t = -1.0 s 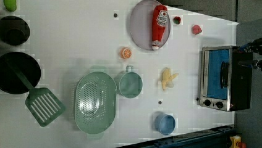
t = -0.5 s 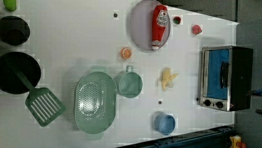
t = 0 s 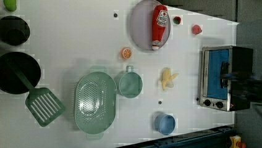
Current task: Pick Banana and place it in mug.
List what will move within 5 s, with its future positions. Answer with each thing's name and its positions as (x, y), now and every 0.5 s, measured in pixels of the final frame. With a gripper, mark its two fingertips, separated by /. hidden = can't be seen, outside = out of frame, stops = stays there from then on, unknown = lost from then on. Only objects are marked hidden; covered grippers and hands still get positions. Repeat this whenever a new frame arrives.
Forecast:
yellow peeled toy banana: (168, 79) (168, 79) (168, 79) (168, 79) (174, 78) (195, 80) (191, 83) (174, 86) (157, 90) (144, 84) (137, 86)
black robot gripper: (220, 76)/(225, 80) (172, 85)/(173, 86) (166, 83)/(168, 84) (162, 81)/(164, 82) (167, 80)/(169, 81) (188, 82)/(190, 84) (183, 86)/(186, 87) (166, 89)/(169, 90) (149, 92)/(152, 94) (137, 86)/(141, 88) (133, 84)/(140, 89)

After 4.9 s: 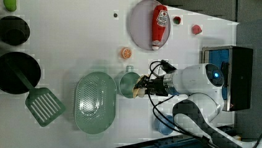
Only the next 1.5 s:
yellow peeled toy banana: (140, 86) (128, 83) stops
black robot gripper: (134, 86)/(138, 89) (131, 76)/(146, 88) (150, 74)/(165, 86) (212, 63)/(223, 83)

